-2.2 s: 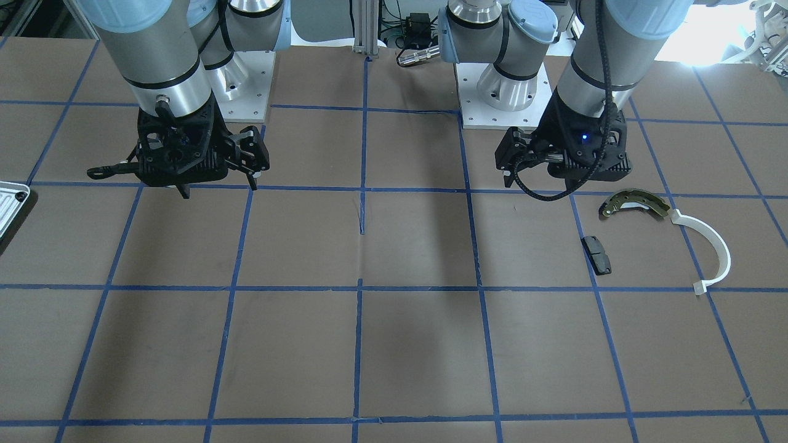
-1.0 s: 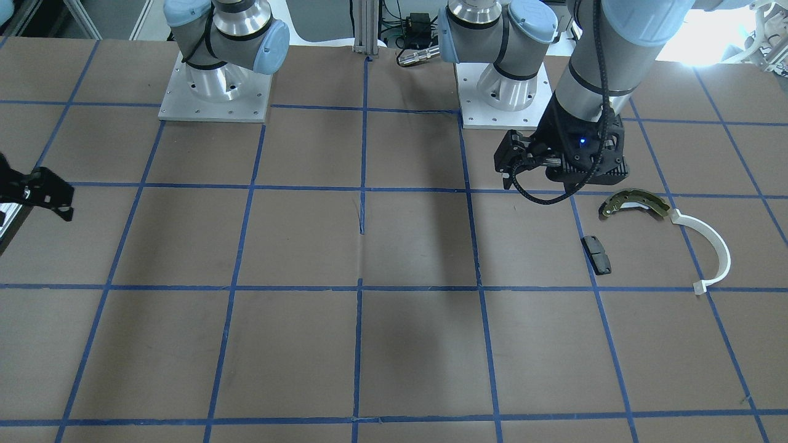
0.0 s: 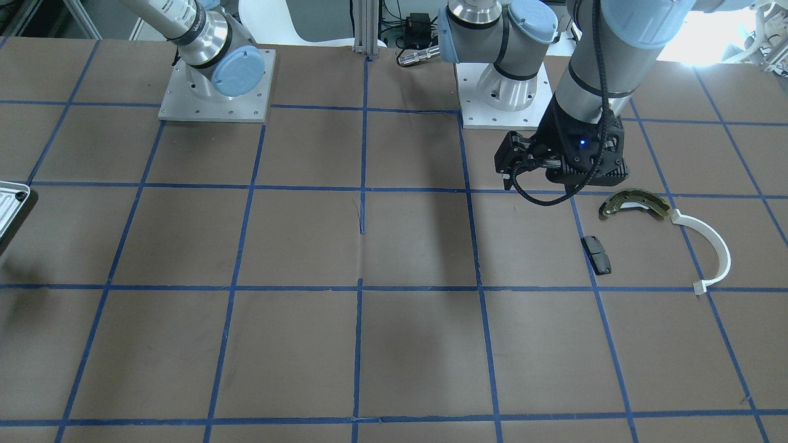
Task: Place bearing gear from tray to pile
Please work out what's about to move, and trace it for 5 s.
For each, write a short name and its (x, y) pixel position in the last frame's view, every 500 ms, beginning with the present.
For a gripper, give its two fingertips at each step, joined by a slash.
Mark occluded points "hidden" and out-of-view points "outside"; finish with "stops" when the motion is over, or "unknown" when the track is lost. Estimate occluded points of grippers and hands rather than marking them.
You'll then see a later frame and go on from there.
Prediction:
robot's left gripper: (563, 190)/(508, 187) (564, 189)/(508, 186) (563, 192)/(508, 189) (562, 194)/(507, 191) (562, 194)/(507, 191) (562, 194)/(506, 191) (561, 194)/(506, 191) (561, 194)/(506, 191) (562, 193)/(507, 190) (561, 195)/(506, 193) (551, 206)/(499, 205)
robot's right gripper: outside outside outside outside outside outside (100, 234)/(86, 237) (290, 212)/(278, 213) (395, 214)/(385, 215) (397, 233)/(371, 235) (286, 252)/(236, 259)

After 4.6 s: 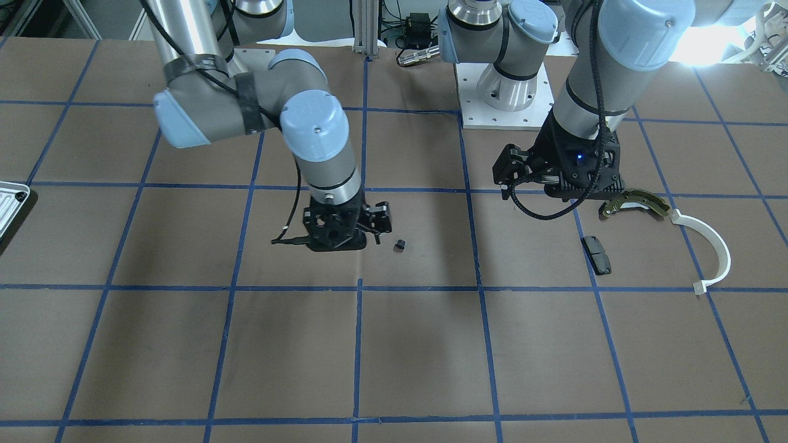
robot's left gripper: (559, 198)/(505, 196) (540, 211)/(489, 210) (481, 233)/(434, 231) (442, 242)/(399, 239) (426, 245)/(386, 242) (422, 247)/(384, 245) (417, 248)/(386, 245) (407, 249)/(395, 248) (414, 252)/(402, 251) (478, 258)/(466, 257) (600, 260)/(588, 258)
robot's right gripper: (377, 239)/(340, 241) (235, 256)/(184, 266) (85, 238)/(32, 259) (5, 196)/outside (3, 181)/outside (19, 185)/outside (19, 189)/outside (22, 192)/outside (22, 193)/outside stops

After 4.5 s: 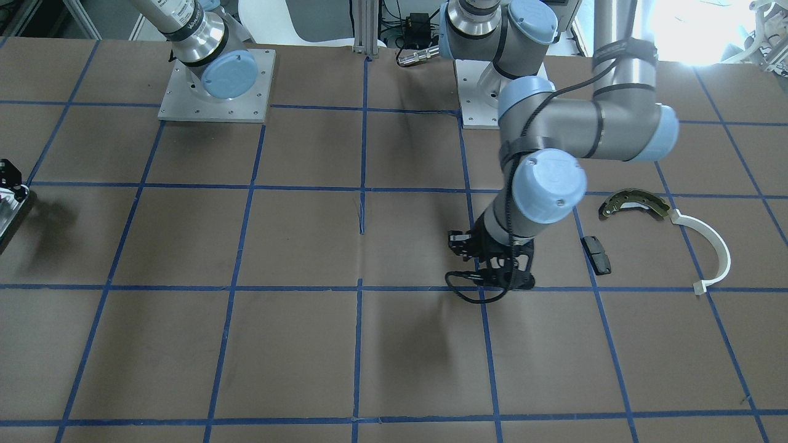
robot's left gripper: (480, 258)/(468, 257) (602, 259)/(589, 258) (673, 262)/(660, 259) (661, 258)/(649, 255) (653, 259)/(641, 256) (673, 260)/(633, 250) (681, 264)/(637, 253) (678, 265)/(631, 255) (637, 267)/(588, 260) (594, 263)/(546, 259) (559, 264)/(511, 259)
robot's right gripper: (22, 194)/outside (18, 195)/(3, 199) (15, 196)/(6, 198) (12, 196)/(6, 198) (10, 195)/(5, 196) (9, 194)/(5, 195) (35, 206)/(31, 207) (130, 233)/(126, 234) (291, 232)/(287, 232) (363, 232)/(359, 231) (372, 239)/(354, 235)

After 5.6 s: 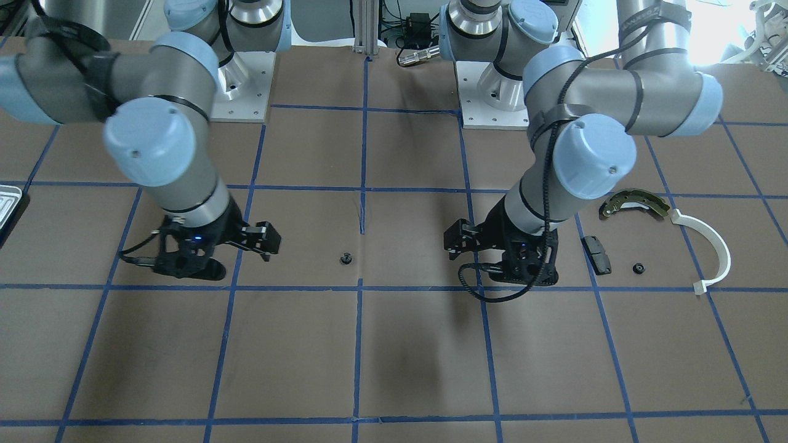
robot's left gripper: (500, 261)/(452, 256) (435, 264)/(387, 260) (386, 268)/(341, 265) (373, 266)/(330, 262) (369, 261)/(332, 257) (361, 259)/(335, 255) (355, 258)/(344, 256) (403, 267)/(391, 265) (518, 277)/(506, 275) (612, 272)/(600, 271) (657, 263)/(646, 262)
robot's right gripper: (262, 255)/(210, 250) (152, 177)/(85, 173) (210, 143)/(138, 150) (221, 181)/(156, 186) (219, 184)/(154, 187) (216, 180)/(151, 183) (214, 177)/(148, 179) (211, 177)/(145, 178) (221, 175)/(156, 177) stops

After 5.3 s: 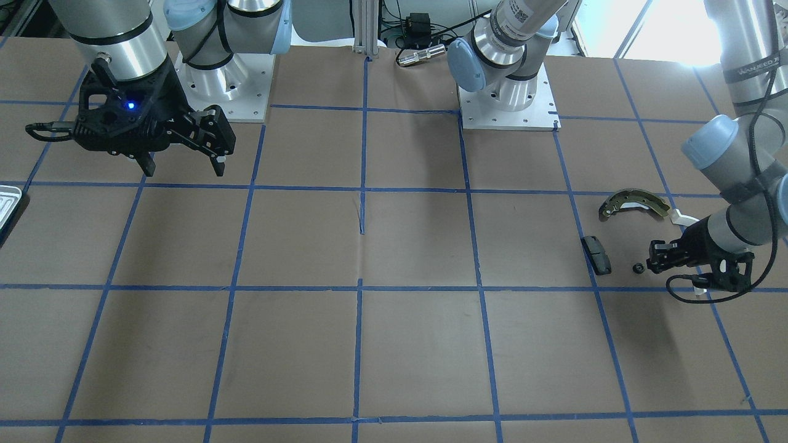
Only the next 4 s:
robot's left gripper: (659, 266)/(648, 265) (657, 266)/(647, 265) (658, 264)/(648, 263) (656, 263)/(644, 262) (682, 263)/(644, 259) (670, 262)/(621, 256) (598, 218)/(542, 212) (556, 187)/(500, 177) (563, 172)/(508, 163)

